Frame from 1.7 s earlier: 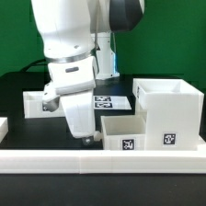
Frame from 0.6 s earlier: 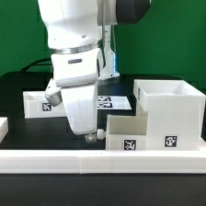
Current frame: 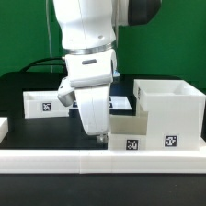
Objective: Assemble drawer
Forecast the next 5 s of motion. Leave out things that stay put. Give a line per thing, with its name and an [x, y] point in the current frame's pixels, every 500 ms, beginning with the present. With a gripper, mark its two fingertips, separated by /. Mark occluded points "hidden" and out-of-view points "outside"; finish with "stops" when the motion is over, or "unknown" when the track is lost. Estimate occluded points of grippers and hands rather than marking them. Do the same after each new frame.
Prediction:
white drawer with knob: [130, 136] [132, 137] [132, 137] [132, 137] [137, 138] [142, 138] [157, 138] [160, 137] stops
white robot gripper: [102, 144]/[104, 126] [103, 146]/[105, 128] [103, 146]/[105, 129] [103, 149]/[105, 131] [109, 150]/[109, 132] [114, 152]/[113, 133] [130, 152]/[125, 134] [136, 154]/[130, 136] [105, 144]/[105, 126] [88, 124]/[89, 109] [72, 115]/[80, 102]

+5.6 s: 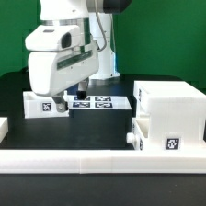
white drawer with knob: [46, 104] [46, 104] [46, 104] [46, 104] [46, 104] [46, 104] [46, 104] [45, 104] [44, 105] [44, 105] [59, 104]
white robot gripper: [64, 112]/[82, 100] [50, 101]/[79, 92] [49, 99]/[81, 92] [45, 95]/[77, 91] [43, 95]/[76, 92] [46, 101]/[77, 98] [49, 107]/[77, 104] [54, 108]/[73, 106] [62, 107]/[67, 106] [63, 107]/[66, 106] [79, 103]/[82, 101]

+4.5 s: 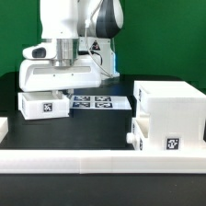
white drawer with knob: [44, 105] [59, 104] [69, 106] [78, 108] [87, 109] [103, 114] [109, 117] [111, 118] [112, 118] stops
white robot gripper: [63, 107]/[66, 106] [79, 103]/[82, 101] [89, 103]/[91, 101] [88, 105]/[90, 103] [87, 109]/[88, 107] [99, 115]/[100, 113] [104, 118]/[105, 115] [106, 117]/[106, 115] stops

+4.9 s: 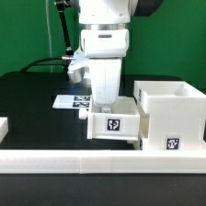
white drawer with knob: [113, 118] [116, 117] [117, 117] [117, 118] [117, 118] [120, 115] [121, 116] [123, 116] [125, 116] [128, 116] [130, 117]
white robot gripper: [107, 117]/[107, 114] [108, 117]/[108, 115] [109, 117]/[109, 115] [109, 117]/[109, 115] [109, 117]/[109, 115] [112, 114]/[112, 112] [113, 116]/[113, 113] [114, 115]/[114, 113] [116, 115]/[115, 113] [119, 116]/[118, 111] [121, 116]/[120, 105]

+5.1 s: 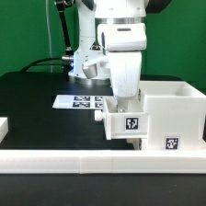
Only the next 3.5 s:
white drawer with knob: [130, 117] [130, 117] [130, 117] [130, 117] [143, 117] [157, 116] [161, 116] [164, 116]
white robot gripper: [122, 117]/[120, 104] [117, 98]/[115, 85] [89, 100]/[90, 87] [86, 119]/[88, 104] [100, 124]/[101, 109] [114, 125]/[113, 110] [107, 125]/[107, 110] [103, 125]/[103, 110]

